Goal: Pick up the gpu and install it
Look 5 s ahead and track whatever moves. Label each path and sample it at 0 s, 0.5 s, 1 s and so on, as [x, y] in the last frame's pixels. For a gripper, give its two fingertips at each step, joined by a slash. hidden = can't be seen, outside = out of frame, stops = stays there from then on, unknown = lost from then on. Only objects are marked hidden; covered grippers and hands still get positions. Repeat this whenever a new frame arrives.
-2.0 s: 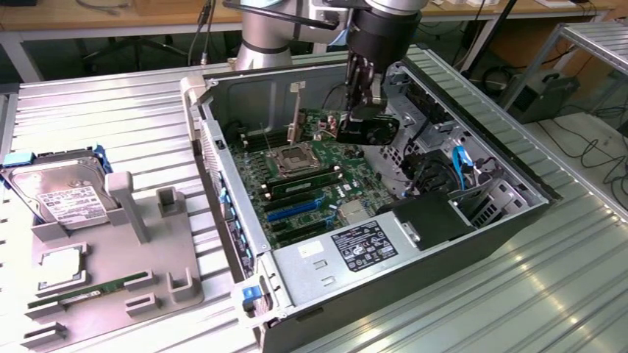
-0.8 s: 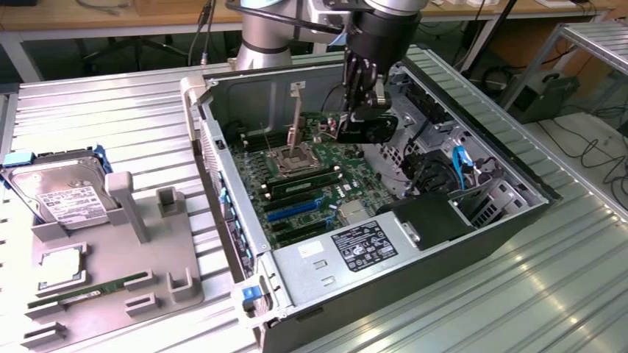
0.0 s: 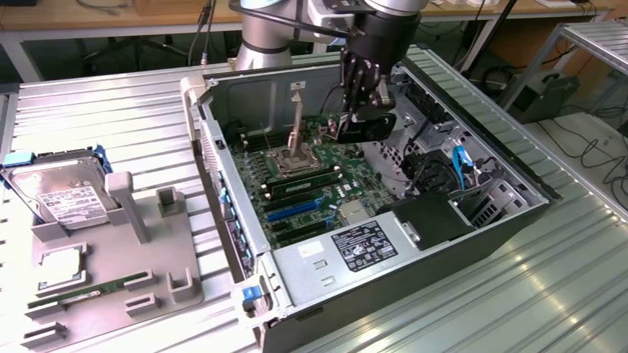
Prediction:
graphics card: [343, 128] [343, 129] [343, 129] [343, 130] [343, 132] [342, 134] [341, 136] [341, 139] [340, 141] [339, 143] [337, 145]
gripper: [398, 124]/[402, 131] [398, 125]/[402, 131] [398, 125]/[402, 131] [397, 125]/[402, 132] [397, 127]/[401, 134] [396, 129]/[401, 136] [396, 130]/[400, 137] [395, 133]/[399, 140] [394, 135]/[399, 142] [393, 138]/[397, 145] [391, 140]/[395, 147]

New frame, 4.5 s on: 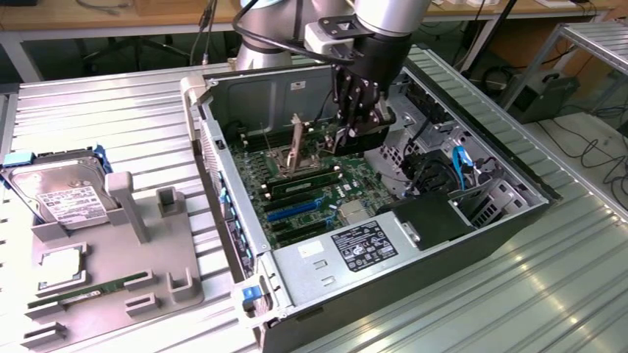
graphics card: [339, 143] [337, 145] [335, 148] [333, 150] [331, 152] [329, 153] [327, 155] [325, 157] [323, 159] [320, 161] [318, 163]
gripper: [393, 138]/[397, 145] [391, 140]/[395, 147] [389, 141]/[393, 149] [387, 144]/[391, 151] [385, 146]/[390, 153] [383, 148]/[388, 155] [381, 149]/[385, 156] [378, 151]/[383, 158] [376, 153]/[380, 160] [373, 155]/[377, 162] [372, 157]/[376, 164]

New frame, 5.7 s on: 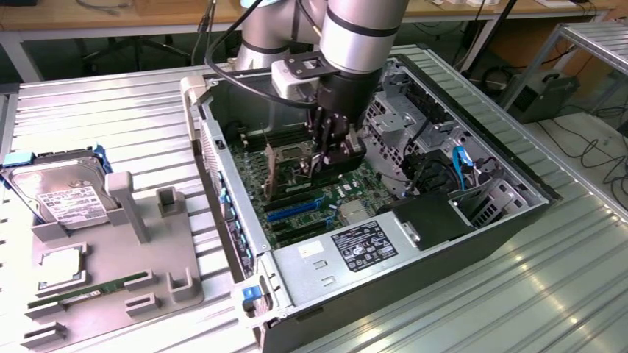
graphics card: [315, 166] [312, 168] [309, 171] [306, 174] [304, 175] [302, 176] [301, 177] [300, 179] [299, 181] stops
gripper: [368, 160]/[372, 168] [365, 162]/[369, 169] [362, 164]/[366, 171] [360, 166]/[363, 173] [357, 167]/[361, 174] [356, 168]/[360, 176] [355, 170]/[359, 177] [353, 171]/[357, 179] [352, 172]/[356, 179] stops

